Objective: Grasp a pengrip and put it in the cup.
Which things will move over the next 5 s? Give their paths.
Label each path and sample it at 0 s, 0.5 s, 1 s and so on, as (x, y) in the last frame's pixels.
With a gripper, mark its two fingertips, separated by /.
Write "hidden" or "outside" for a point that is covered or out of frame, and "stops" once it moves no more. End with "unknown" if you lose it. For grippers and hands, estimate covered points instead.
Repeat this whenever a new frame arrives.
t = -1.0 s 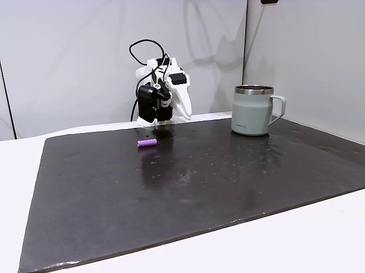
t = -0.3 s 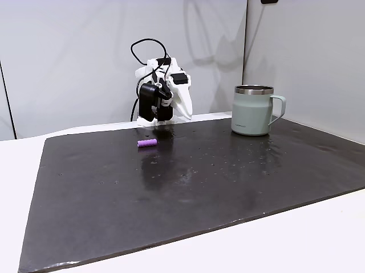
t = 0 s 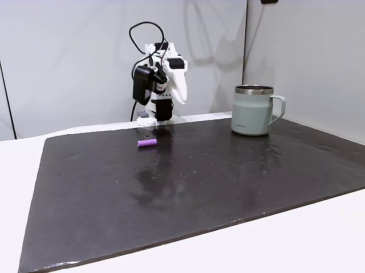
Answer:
purple pen grip: (147, 143) (147, 143) (147, 143) (147, 143) (147, 143) (146, 143) (148, 109) (172, 72) (230, 71) hidden hidden
white robot gripper: (185, 104)/(182, 103) (148, 82)/(145, 82) (136, 103)/(132, 104) (143, 125)/(136, 122) (149, 144)/(141, 138) (145, 146)/(143, 142) (146, 111)/(144, 108) (171, 73)/(169, 71) (232, 72)/(228, 71) (249, 72)/(235, 75) (267, 72)/(243, 78)

